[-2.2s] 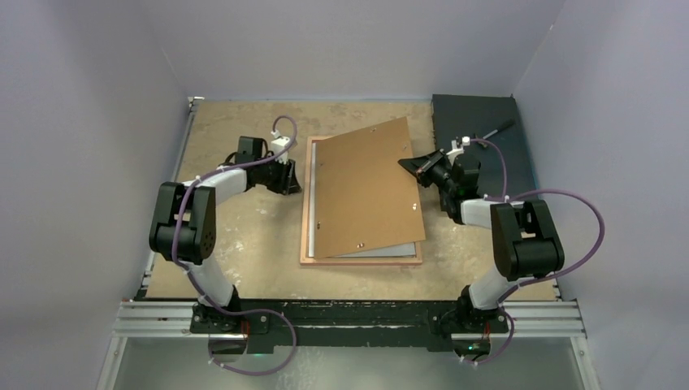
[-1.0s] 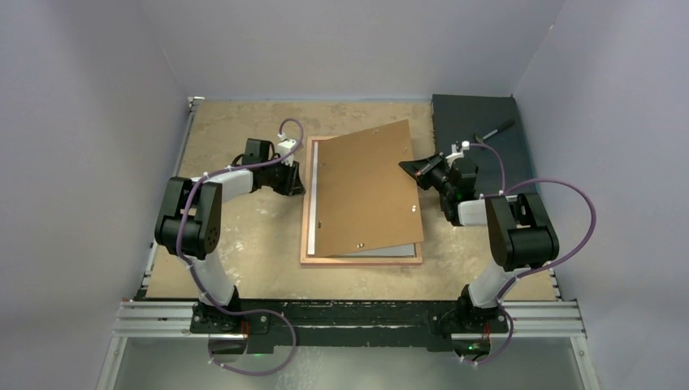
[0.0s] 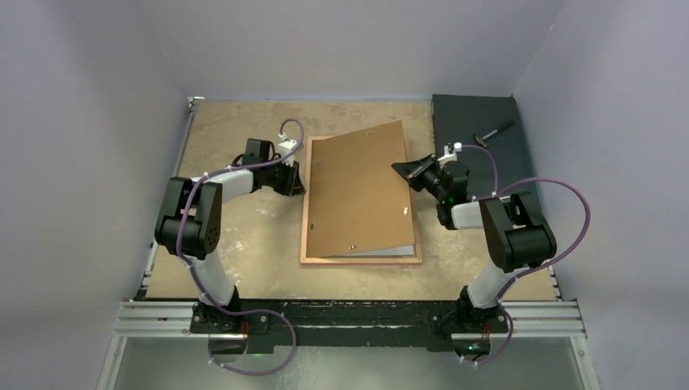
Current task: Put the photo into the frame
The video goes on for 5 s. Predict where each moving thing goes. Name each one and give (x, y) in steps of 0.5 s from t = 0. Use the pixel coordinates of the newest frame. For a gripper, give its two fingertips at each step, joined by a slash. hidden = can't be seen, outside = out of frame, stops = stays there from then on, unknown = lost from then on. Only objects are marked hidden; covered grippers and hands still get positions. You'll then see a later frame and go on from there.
robot's right gripper: (392, 165)/(392, 165) (386, 163)/(392, 167) (378, 175)/(404, 180) (374, 178)/(402, 179) (341, 168)/(361, 169) (318, 215)/(333, 212) (311, 229)/(325, 226) (306, 232)/(317, 229) (302, 230)/(313, 227) stops

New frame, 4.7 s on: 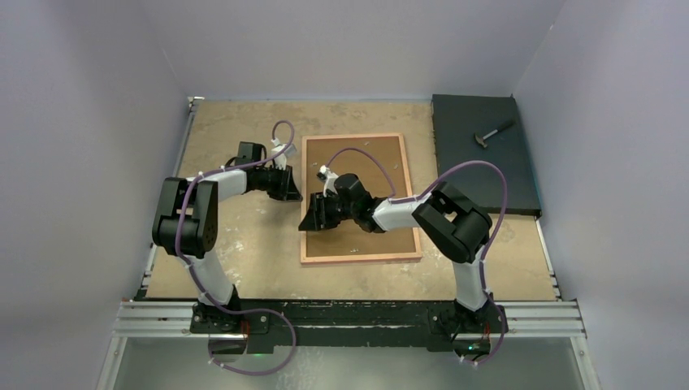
robot's left gripper: (300, 197)/(302, 198) (300, 197)/(302, 198) (301, 197)/(302, 198) (299, 199)/(301, 200) (299, 199)/(301, 200) (299, 200)/(301, 201) (297, 199)/(300, 199) (298, 170)/(302, 171) stops
robot's right gripper: (299, 228)/(308, 226) (299, 226)/(307, 224) (298, 224)/(306, 222) (299, 217)/(311, 214) (305, 228)/(316, 225) (298, 224)/(308, 222) (305, 206)/(317, 205) (316, 163)/(331, 164) (311, 162)/(324, 162) (303, 164)/(315, 165) (301, 162)/(313, 164)

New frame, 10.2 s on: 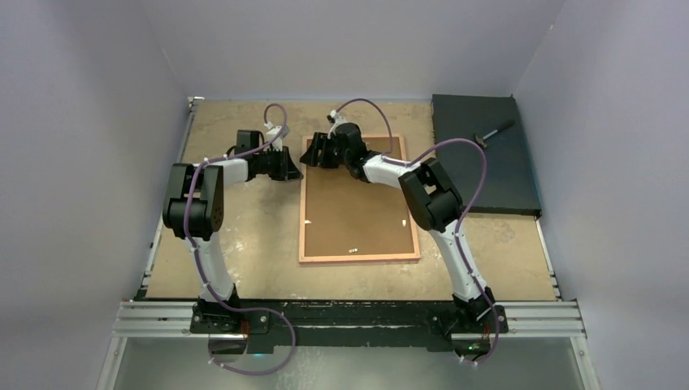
robot's left gripper: (301, 176)/(303, 176) (301, 176)/(302, 176) (301, 176)/(302, 176) (301, 176)/(302, 177) (301, 177)/(302, 177) (300, 178)/(302, 178) (300, 178)/(302, 178) (299, 180)/(300, 181) (289, 179)/(293, 180) (284, 177)/(291, 180) (287, 193)/(296, 198)
robot's right gripper: (301, 161)/(314, 161) (299, 159)/(312, 160) (297, 159)/(309, 160) (296, 161)/(306, 162) (295, 163)/(305, 164) (298, 161)/(310, 162) (298, 161)/(310, 162) (297, 158)/(310, 160) (309, 132)/(329, 135) (374, 121)/(398, 131) (386, 141)/(410, 151)

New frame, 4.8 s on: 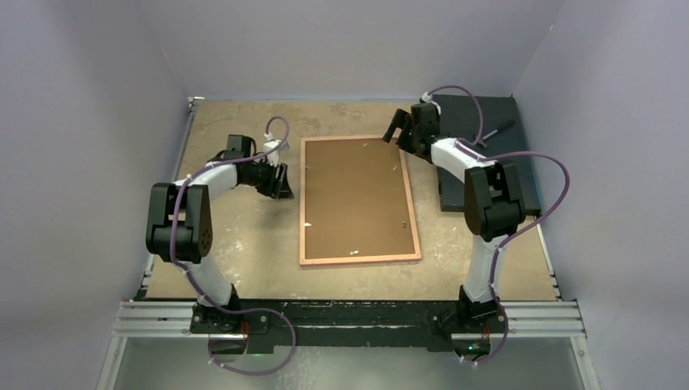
wooden picture frame: (356, 198) (352, 200) (341, 205) (335, 207) (332, 208) stops
brown backing board: (356, 198) (352, 200) (341, 205) (335, 207) (332, 208) stops
robot's left gripper: (285, 191)/(294, 195) (286, 194)/(295, 198) (284, 194)/(292, 197) (279, 196)/(284, 198) (275, 204)/(278, 206) (281, 225)/(285, 227) (274, 170)/(281, 176) (260, 170)/(269, 175) (262, 171)/(268, 174) (266, 174)/(269, 175) (260, 185)/(262, 186)
robot's right gripper: (386, 138)/(409, 148) (385, 152)/(406, 161) (362, 158)/(384, 164) (357, 161)/(379, 167) (344, 152)/(366, 157) (313, 139)/(333, 142) (318, 140)/(343, 142) (354, 176)/(381, 178) (378, 227)/(405, 231) (374, 238)/(399, 243) (374, 201)/(398, 208)

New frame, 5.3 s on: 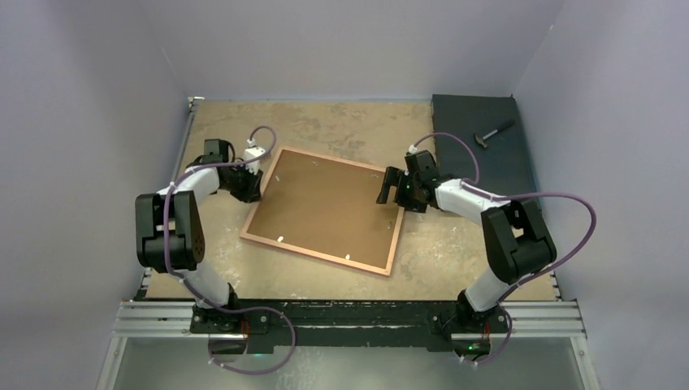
robot's left gripper: (258, 196)/(262, 198) (253, 185)/(266, 190) (229, 169)/(253, 174) (233, 176)/(249, 180) (256, 196)/(261, 197) (260, 196)/(262, 197) stops
robot's right gripper: (377, 201)/(404, 207) (376, 179)/(404, 184) (336, 165)/(359, 166) (326, 153)/(352, 155) (284, 189)/(302, 186) (277, 188)/(294, 184) (273, 187)/(288, 184) (276, 183)/(290, 180) (273, 184)/(285, 182) stops

